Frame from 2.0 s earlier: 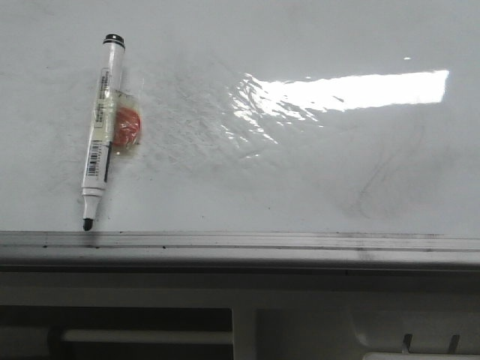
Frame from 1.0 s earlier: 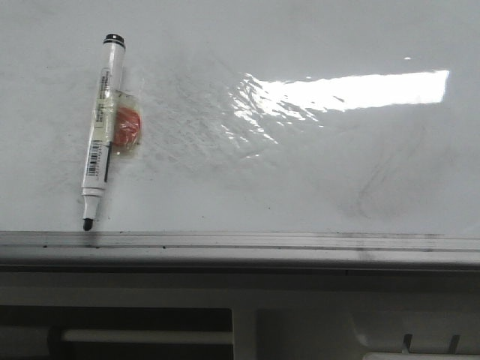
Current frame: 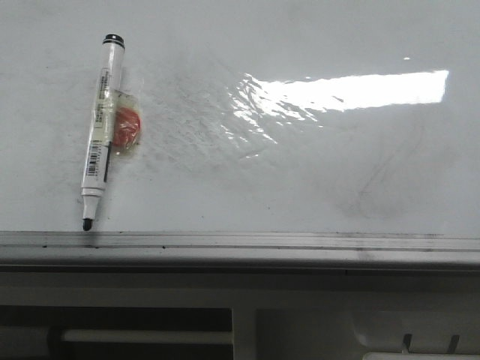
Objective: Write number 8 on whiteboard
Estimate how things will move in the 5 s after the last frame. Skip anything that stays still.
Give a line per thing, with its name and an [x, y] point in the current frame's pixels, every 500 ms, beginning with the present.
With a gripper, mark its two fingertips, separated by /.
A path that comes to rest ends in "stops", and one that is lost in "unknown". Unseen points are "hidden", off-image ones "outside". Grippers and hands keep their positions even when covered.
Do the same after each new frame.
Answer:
white marker with red magnet: [103, 129] [103, 129] [103, 129] [103, 129] [103, 129] [103, 129] [173, 119] [224, 124] [227, 140] [269, 97] [339, 16]
left gripper: outside outside outside outside [95, 146]/[48, 161] [110, 166]/[77, 167] [158, 210]/[141, 176] [190, 239]/[179, 185] [195, 249]/[184, 191] outside outside
right gripper: outside outside outside outside outside outside [467, 31]/[449, 30] [331, 89]/[335, 75] [217, 146]/[242, 125] outside outside

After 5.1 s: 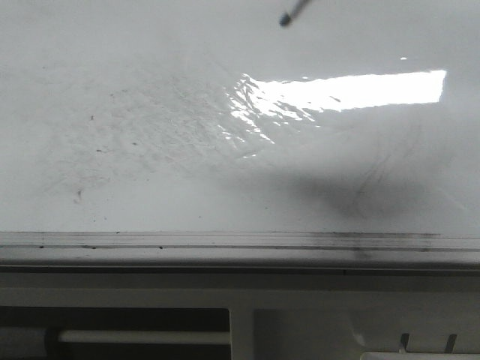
white marker with red magnet: [353, 0] [365, 0] [398, 0] [391, 0] [362, 9] [407, 32] [412, 31] [376, 10] [371, 0] [315, 75] [292, 64]
left gripper: outside outside outside outside outside outside outside outside outside [126, 176]/[117, 120] [172, 175]/[157, 126]
right gripper: outside outside outside outside [357, 8]/[371, 2] [401, 23]/[416, 18] [409, 25]/[423, 19] [373, 7]/[387, 2] outside [305, 79]/[323, 66] outside

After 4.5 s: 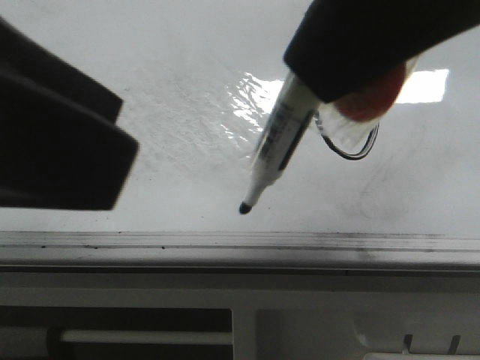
white marker with red magnet: [315, 75] [292, 64] [269, 52] [246, 41] [223, 71] [200, 101] [198, 105] [198, 112] stops
left gripper: [126, 176]/[117, 120] [172, 175]/[157, 126] [219, 175]/[197, 133] [265, 174]/[236, 139] [244, 164]/[219, 143] [224, 155]/[202, 148] [224, 148]/[201, 147] [240, 105]/[156, 124] outside outside outside

